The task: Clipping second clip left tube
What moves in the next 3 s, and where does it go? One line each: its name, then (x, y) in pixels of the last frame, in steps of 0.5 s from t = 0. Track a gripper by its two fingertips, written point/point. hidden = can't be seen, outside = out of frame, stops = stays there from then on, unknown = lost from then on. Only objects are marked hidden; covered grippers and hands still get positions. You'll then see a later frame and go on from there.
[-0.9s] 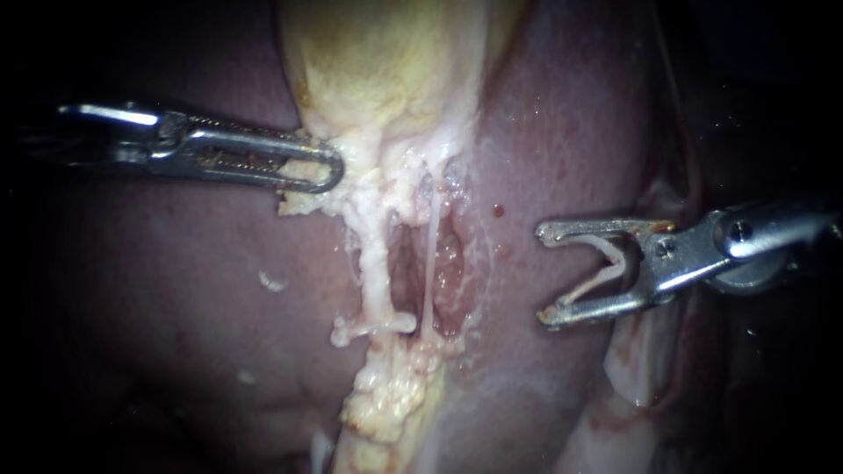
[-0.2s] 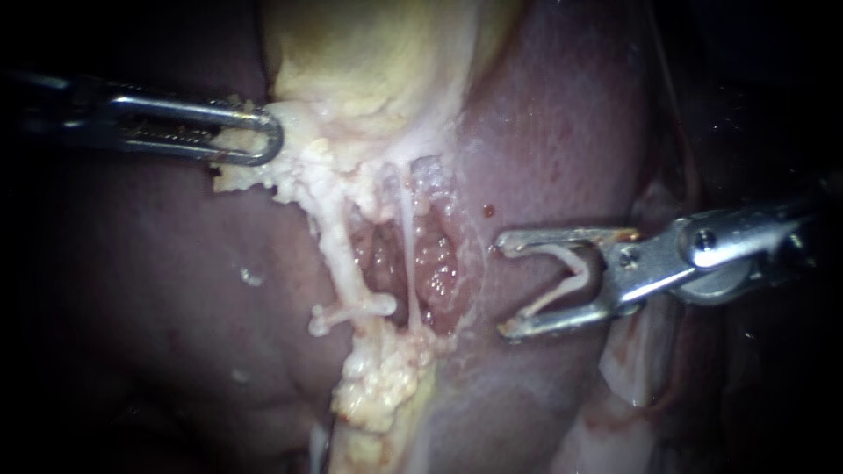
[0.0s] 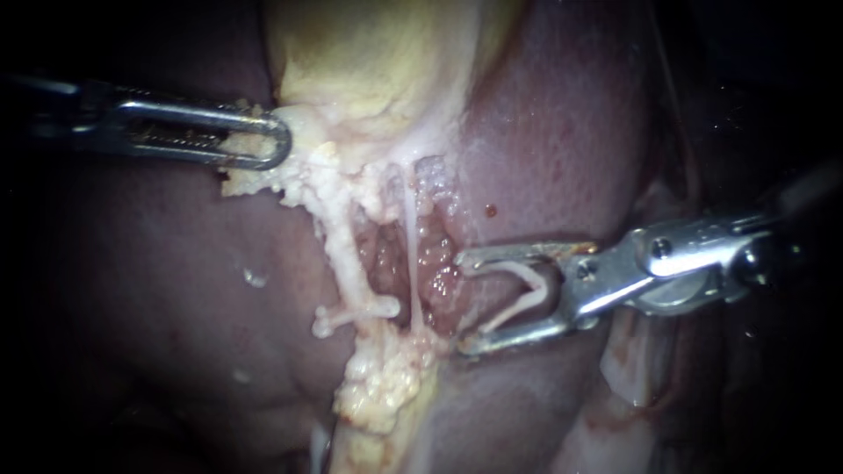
white surgical clip: (510, 294) (443, 298) (436, 286) (411, 286) (362, 308) (353, 341) (364, 355)
thick white tissue tube: (346, 267) (348, 269) (348, 270) (346, 270) (344, 267) (340, 274) (346, 286)
right gripper: (456, 259)/(460, 348) (394, 270)/(393, 350) (390, 254)/(391, 329) (366, 261)/(370, 334) (306, 286)/(323, 357) (296, 316)/(316, 395) (310, 345)/(321, 391)

